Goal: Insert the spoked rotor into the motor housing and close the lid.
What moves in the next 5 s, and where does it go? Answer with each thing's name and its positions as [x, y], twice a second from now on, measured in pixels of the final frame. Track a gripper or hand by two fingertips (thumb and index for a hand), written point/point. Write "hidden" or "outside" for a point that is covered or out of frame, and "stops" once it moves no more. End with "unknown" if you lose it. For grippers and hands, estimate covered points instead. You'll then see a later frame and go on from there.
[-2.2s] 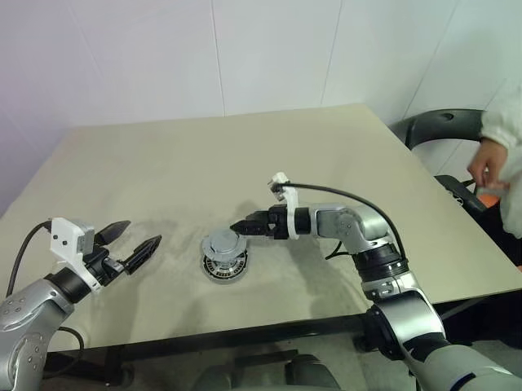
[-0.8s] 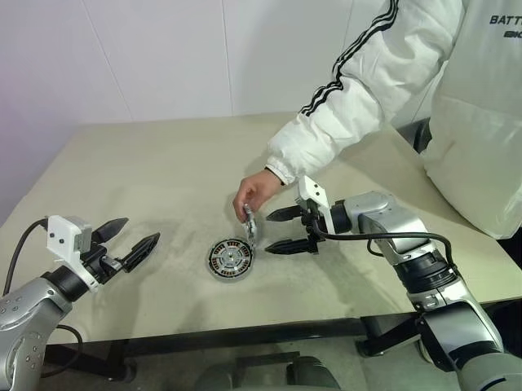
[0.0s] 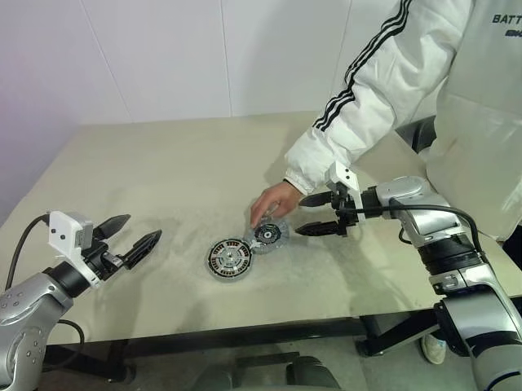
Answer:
round gray lid: [268, 234] [270, 241] [270, 244] [268, 243] [262, 240] [255, 236] [243, 243] [238, 248] [233, 253] [230, 257] [230, 257]
left gripper: [130, 215]/[162, 230] [130, 219]/[162, 233] [131, 222]/[162, 236] [132, 221]/[163, 235] [132, 220]/[163, 234] [131, 219]/[162, 233] [130, 220]/[162, 233] [130, 223]/[162, 236] [130, 226]/[162, 239] stops
right gripper: [299, 204]/[295, 231] [308, 226]/[301, 235] [303, 248]/[292, 245] [291, 256]/[275, 246] [275, 248]/[262, 236] [259, 235]/[250, 224] [247, 232]/[239, 226] [241, 233]/[235, 242] [234, 234]/[230, 258] [231, 236]/[227, 268] [229, 238]/[226, 269]
human hand: [273, 216]/[253, 226] [312, 197]/[296, 203] outside outside outside outside outside outside outside outside outside

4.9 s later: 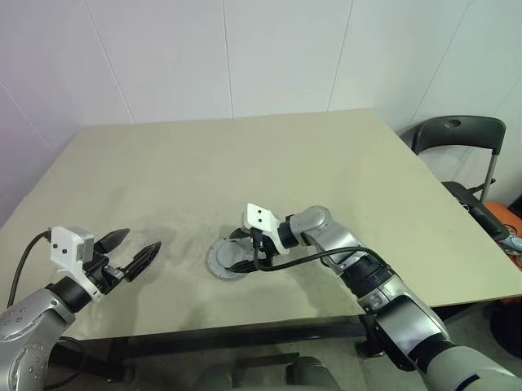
left gripper: [130, 229]/[162, 241] [130, 229]/[162, 242] [131, 229]/[162, 242] [131, 229]/[162, 242] [131, 228]/[162, 241] [131, 228]/[162, 241] [145, 231]/[169, 241] [178, 239]/[184, 242] [202, 240]/[205, 242] [217, 242]/[220, 244] [218, 242]/[221, 244]

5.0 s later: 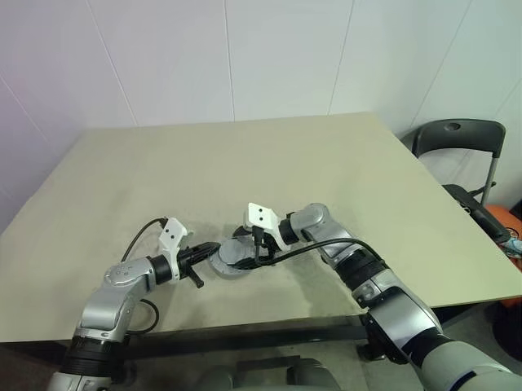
round gray lid: [232, 254] [233, 252] [233, 252] [233, 252] [228, 252] [224, 252] [221, 240] [221, 228] [227, 245] [230, 248] [234, 246]
round motor housing with spoked rotor: [232, 257] [233, 255] [233, 255] [233, 256] [228, 255] [224, 255] [221, 243] [221, 231] [227, 248] stops
left gripper: [218, 242]/[221, 244] [216, 244]/[219, 246] [217, 244]/[220, 245] [218, 244]/[221, 246] [211, 247]/[214, 249] [182, 237]/[185, 238] [179, 249]/[182, 248] [192, 232]/[193, 229] [179, 240]/[180, 238] [169, 238]/[176, 236] [158, 238]/[171, 237]
right gripper: [232, 235]/[230, 266] [254, 222]/[247, 243] [253, 246]/[243, 254] [254, 258]/[238, 253] [248, 252]/[241, 248] [245, 251]/[237, 247] [243, 240]/[236, 235] [244, 230]/[236, 223] [247, 244]/[240, 239] [253, 233]/[243, 237] [259, 215]/[248, 229]

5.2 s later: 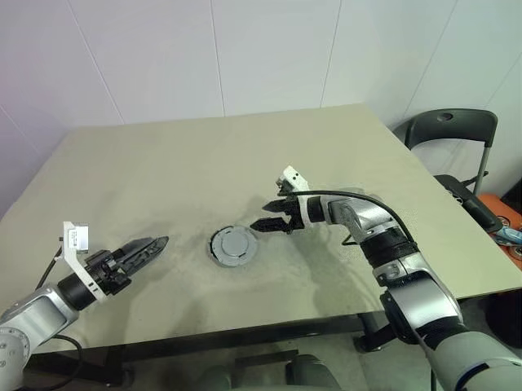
left gripper: [154, 238]/[169, 237] [147, 241]/[164, 243] [143, 244]/[161, 245] [139, 245]/[158, 246] [136, 246]/[156, 248] [133, 247]/[155, 252] [134, 245]/[156, 251] [162, 241]/[174, 245] [193, 235]/[198, 238] [208, 233]/[212, 234] [211, 234]/[214, 236]
right gripper: [262, 208]/[250, 226] [241, 223]/[238, 255] [236, 228]/[233, 256] [231, 228]/[228, 253] [228, 225]/[225, 248] [228, 224]/[224, 247] [227, 225]/[224, 248] [227, 226]/[223, 248] [227, 225]/[223, 248] [232, 227]/[227, 247] [243, 231]/[236, 243]

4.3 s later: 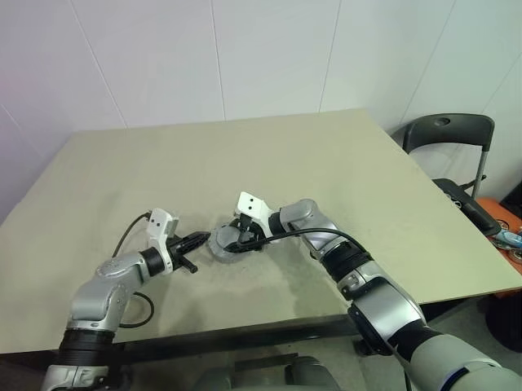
round gray lid: [229, 240] [230, 240] [230, 240] [231, 239] [229, 239] [226, 239] [225, 237] [223, 226] [221, 215] [208, 211] [198, 214]
round motor housing with spoked rotor: [229, 244] [230, 243] [230, 243] [231, 243] [229, 243] [227, 242] [226, 240] [223, 229] [221, 218] [208, 214] [198, 217]
left gripper: [206, 232]/[210, 234] [209, 233]/[213, 235] [213, 235]/[216, 237] [214, 236]/[218, 238] [212, 238]/[216, 240] [209, 240]/[212, 243] [206, 232]/[210, 233] [170, 225]/[170, 221] [179, 229]/[179, 216] [191, 226]/[191, 209] [190, 222]/[194, 208]
right gripper: [228, 225]/[223, 248] [239, 229]/[232, 244] [250, 234]/[241, 240] [256, 242]/[242, 238] [250, 245]/[235, 236] [246, 242]/[238, 236] [245, 241]/[237, 235] [244, 231]/[237, 224] [244, 221]/[237, 214] [233, 217]/[227, 210] [225, 218]/[217, 212]

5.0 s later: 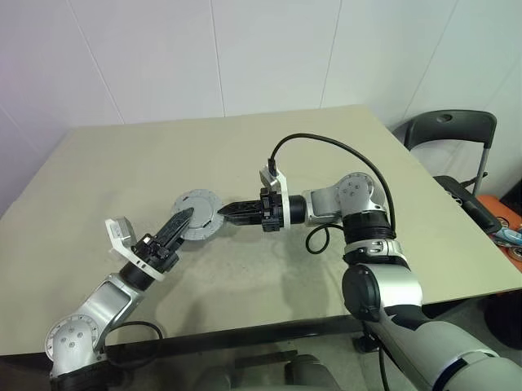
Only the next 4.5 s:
round gray lid: [198, 214] [180, 221] [162, 227] [130, 225] [100, 229] [80, 248] [89, 255] stops
round motor housing with spoked rotor: [198, 217] [180, 223] [162, 230] [131, 229] [102, 232] [83, 252] [91, 258] stops
left gripper: [190, 222]/[194, 208] [170, 225]/[173, 213] [150, 229]/[153, 218] [119, 229]/[119, 218] [88, 234]/[87, 222] [73, 256]/[67, 241] [87, 267]/[72, 244] [93, 252]/[75, 254] [103, 228]/[111, 235] [113, 203]/[148, 217]
right gripper: [225, 218]/[217, 212] [227, 220]/[219, 217] [228, 221]/[221, 222] [235, 216]/[223, 232] [231, 219]/[228, 250] [233, 220]/[231, 253] [234, 223]/[231, 254] [236, 221]/[233, 253] [248, 208]/[242, 238] [259, 195]/[250, 224]

